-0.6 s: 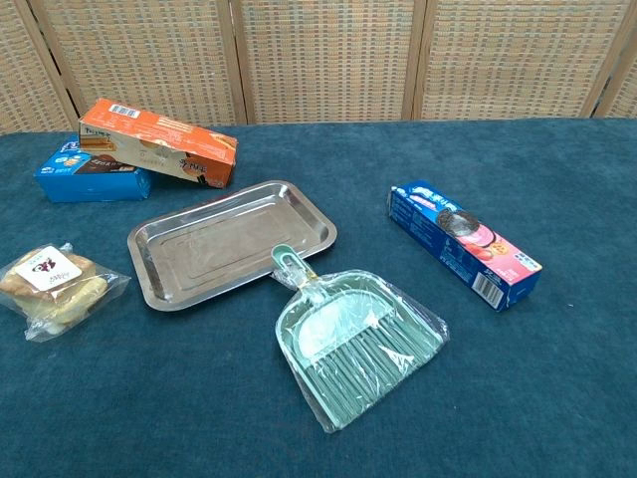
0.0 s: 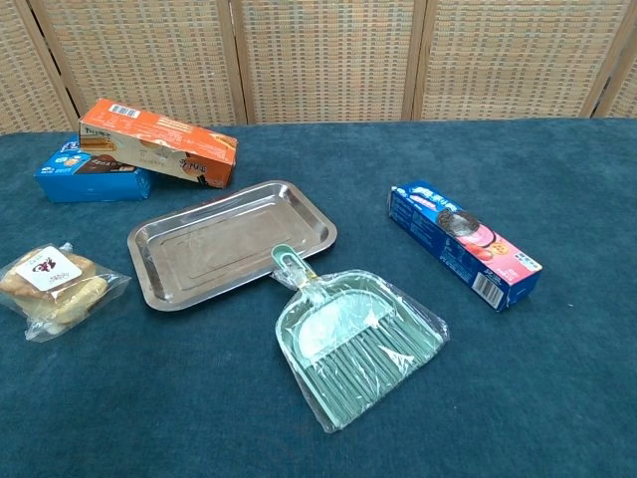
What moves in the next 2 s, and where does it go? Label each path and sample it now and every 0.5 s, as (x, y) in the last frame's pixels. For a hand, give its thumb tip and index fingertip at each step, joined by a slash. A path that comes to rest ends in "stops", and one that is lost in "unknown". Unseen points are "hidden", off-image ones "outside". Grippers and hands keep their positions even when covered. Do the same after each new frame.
bread in clear plastic bag: (58, 291) (58, 292) (80, 215) (190, 212) (216, 233)
five-fingered robot hand: outside (34, 321)/(82, 256) (69, 240)/(88, 176) (183, 227)/(201, 166) (200, 228)/(233, 138)

